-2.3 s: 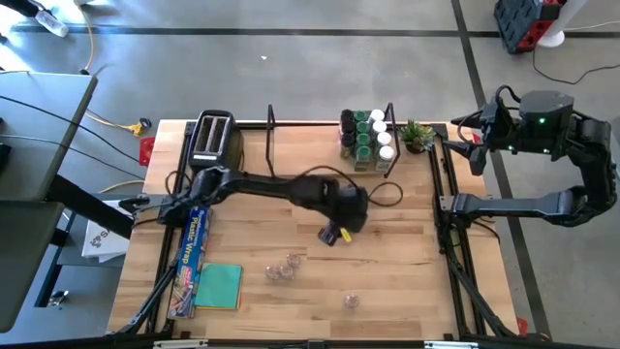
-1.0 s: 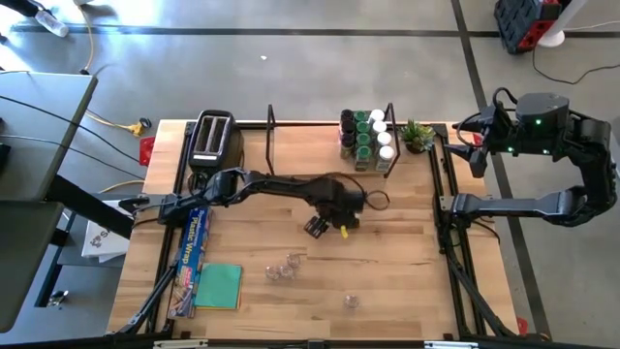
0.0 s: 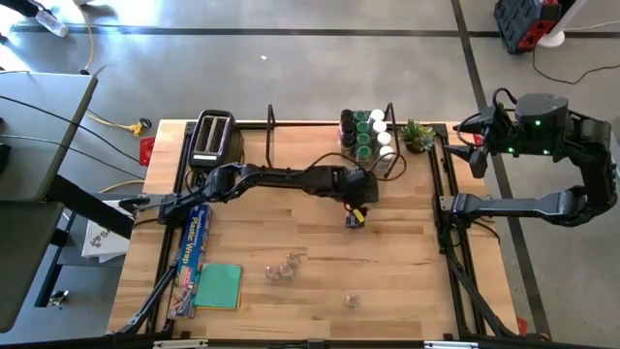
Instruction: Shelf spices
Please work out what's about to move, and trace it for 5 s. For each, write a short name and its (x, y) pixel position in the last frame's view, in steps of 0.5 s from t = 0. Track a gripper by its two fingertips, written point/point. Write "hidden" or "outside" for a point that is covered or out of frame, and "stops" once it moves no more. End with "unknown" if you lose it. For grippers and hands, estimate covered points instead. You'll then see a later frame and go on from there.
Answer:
robot's left gripper: (368, 196)/(369, 210) (352, 208)/(352, 219) (347, 223)/(345, 234) (381, 206)/(383, 217) (356, 213)/(358, 221) (347, 213)/(346, 222) (353, 211)/(350, 220) (341, 214)/(334, 228) (337, 220)/(328, 234) (340, 226)/(336, 239) (345, 221)/(342, 229)

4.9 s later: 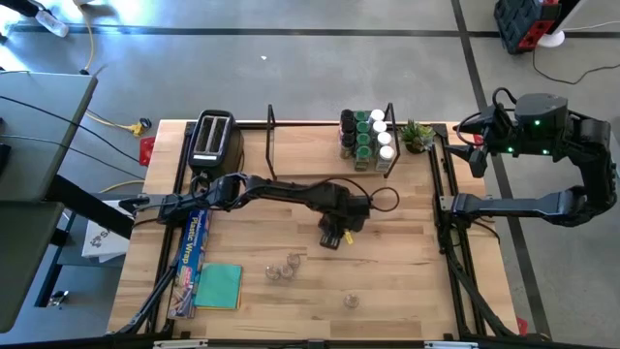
robot's left gripper: (343, 222)/(340, 230) (327, 220)/(331, 234) (315, 223)/(322, 238) (335, 222)/(323, 232) (314, 203)/(308, 213) (328, 232)/(326, 237) (328, 237)/(326, 239) (330, 235)/(330, 235) (294, 229)/(294, 229) (252, 244)/(252, 244) (233, 245)/(233, 245)
robot's right gripper: (443, 147)/(451, 130) (443, 147)/(451, 130) (443, 148)/(451, 130) (443, 148)/(452, 131) (444, 140)/(455, 128) (444, 138)/(456, 131) (439, 134)/(452, 128) (409, 178)/(413, 163) (366, 216)/(355, 199) (349, 224)/(335, 213) (344, 230)/(330, 221)

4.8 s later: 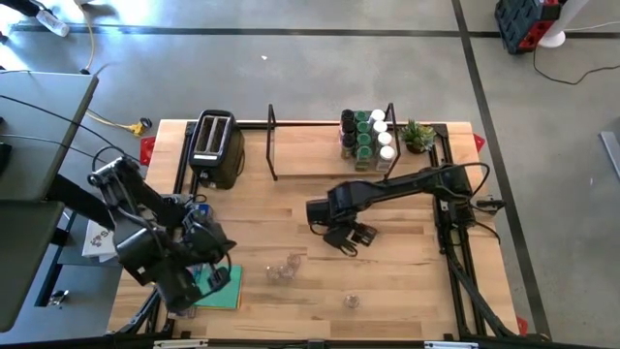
robot's left gripper: (236, 243)/(236, 243) (231, 248)/(231, 248) (231, 248)/(231, 248) (231, 249)/(231, 249) (231, 251)/(231, 251) (237, 242)/(237, 242) (251, 205)/(252, 205) (280, 190)/(283, 194) (291, 207)/(294, 211) (295, 215)/(297, 220) (295, 220)/(297, 225)
robot's right gripper: (352, 237)/(337, 228) (339, 227)/(324, 220) (341, 228)/(325, 226) (349, 227)/(334, 224) (339, 230)/(328, 226) (306, 216)/(301, 203) (328, 185)/(332, 173) (334, 204)/(336, 193) (325, 224)/(325, 212) (310, 237)/(309, 222) (306, 236)/(304, 221)

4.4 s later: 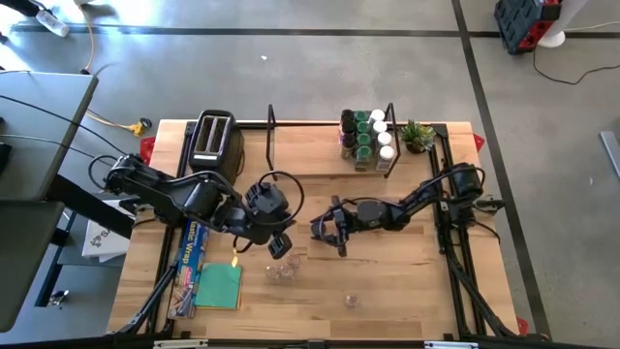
robot's left gripper: (293, 215)/(296, 219) (295, 219)/(298, 223) (295, 221)/(297, 226) (292, 226)/(294, 230) (274, 221)/(276, 224) stops
robot's right gripper: (311, 236)/(310, 222) (306, 236)/(304, 221) (307, 239)/(304, 224) (315, 237)/(310, 219) (315, 239)/(310, 217) (311, 237)/(310, 221) (307, 213)/(306, 201) (344, 167)/(348, 156) (342, 167)/(347, 157) (342, 165)/(348, 154) (343, 164)/(349, 152)

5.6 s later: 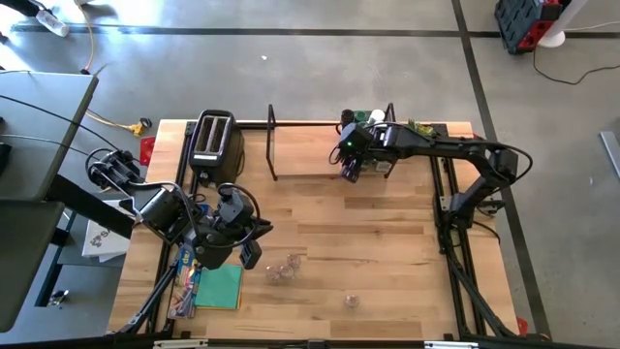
robot's left gripper: (271, 222)/(273, 225) (271, 222)/(273, 225) (271, 222)/(273, 225) (272, 215)/(274, 219) (276, 210)/(278, 214) (283, 194)/(284, 198) (279, 183)/(281, 186) (234, 193)/(234, 197) (221, 232)/(221, 233) (199, 243)/(199, 243) (204, 204)/(204, 205)
robot's right gripper: (345, 161)/(353, 147) (346, 157)/(354, 143) (346, 154)/(354, 139) (353, 167)/(361, 152) (360, 196)/(372, 184) (324, 227)/(330, 209) (311, 226)/(315, 207) (312, 231)/(319, 212) (320, 245)/(327, 225) (326, 333)/(329, 311) (354, 313)/(349, 292)

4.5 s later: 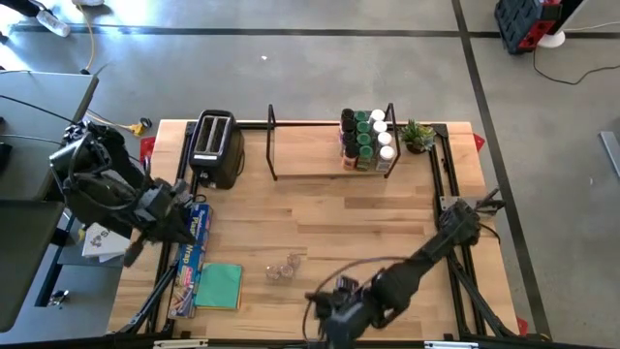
robot's left gripper: (199, 243)/(199, 243) (204, 204)/(204, 205) (206, 193)/(206, 193) (206, 178)/(206, 179) (207, 176)/(207, 177) (208, 171)/(208, 171) (208, 174)/(208, 174) (208, 177)/(208, 177) (208, 177)/(208, 177) (205, 175)/(205, 175) (188, 134)/(188, 134)
robot's right gripper: (326, 333)/(329, 311) (354, 313)/(349, 292) (353, 311)/(351, 290) (364, 310)/(369, 292) (354, 310)/(361, 293) (348, 312)/(351, 296) (342, 310)/(344, 294) (341, 312)/(342, 296) (338, 299)/(339, 287) (293, 222)/(295, 211) (299, 119)/(305, 112)

